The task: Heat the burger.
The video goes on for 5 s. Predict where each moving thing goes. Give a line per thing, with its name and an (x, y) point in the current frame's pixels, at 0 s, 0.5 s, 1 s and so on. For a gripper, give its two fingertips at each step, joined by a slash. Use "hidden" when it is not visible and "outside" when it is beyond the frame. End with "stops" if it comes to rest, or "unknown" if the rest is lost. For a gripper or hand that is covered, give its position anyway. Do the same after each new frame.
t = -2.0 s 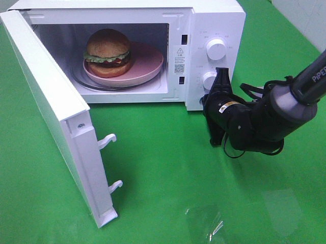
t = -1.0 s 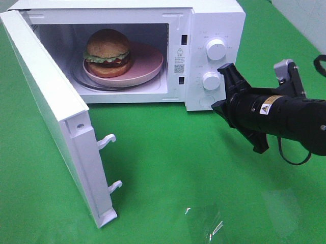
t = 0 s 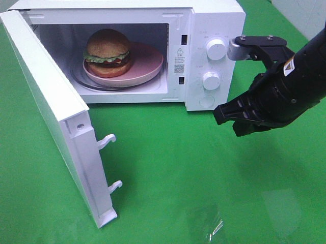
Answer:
right gripper: (224, 112)/(227, 115) (243, 98)/(239, 110) (249, 82)/(246, 114) (233, 72)/(232, 117) (199, 70)/(200, 115) (161, 66)/(164, 108) (144, 59)/(148, 100) (134, 57)/(137, 97) (124, 59)/(128, 98) (122, 59)/(125, 97) (119, 61)/(122, 98)

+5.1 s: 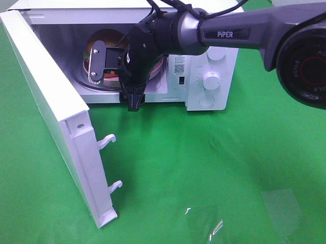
burger: (107, 53) (109, 53) (110, 53) (110, 55) (108, 56) (105, 57) (103, 60) (104, 63) (116, 59) (143, 61) (186, 68)
pink plate: (123, 64) (125, 65) (126, 66) (126, 68) (124, 69) (121, 69) (120, 71) (123, 72) (135, 69) (163, 72) (208, 83)
right gripper: (119, 61)/(121, 98) (122, 73)/(123, 93) (123, 81)/(124, 88) (124, 83)/(124, 89) (126, 84)/(127, 90) (131, 84)/(132, 89) (138, 86)/(140, 91) (149, 88)/(150, 93) (166, 86)/(167, 92) (198, 90)/(200, 97) (248, 103)/(250, 109)

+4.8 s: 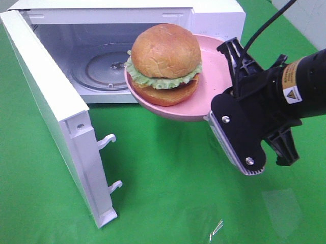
burger: (164, 65) (218, 73) (281, 72) hidden hidden hidden hidden hidden hidden hidden hidden
pink plate: (186, 77) (241, 90) (300, 92) hidden hidden hidden hidden hidden hidden hidden hidden
right gripper: (224, 97)/(226, 103) (284, 112)/(286, 119) outside outside outside outside outside outside outside outside outside

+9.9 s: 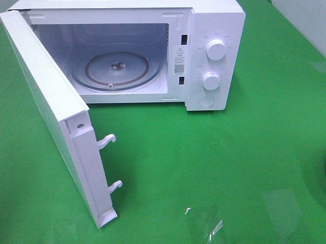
white microwave door: (58, 113) (58, 113) (58, 113) (58, 113) (58, 113) (75, 103) (96, 82) (103, 71) (103, 68) (103, 65) (103, 63)
left gripper: outside outside outside outside (8, 69)/(10, 73) (33, 73)/(35, 77) (66, 68)/(68, 72) (91, 61)/(93, 65) (116, 59)/(118, 63) (141, 56)/(143, 60) (158, 53)/(160, 56)

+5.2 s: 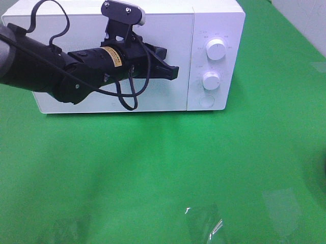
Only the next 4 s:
left gripper: (164, 51)/(166, 54) (160, 50)/(162, 53) (164, 72)/(168, 76) (143, 94)/(147, 98) (60, 83)/(63, 87) outside outside outside outside

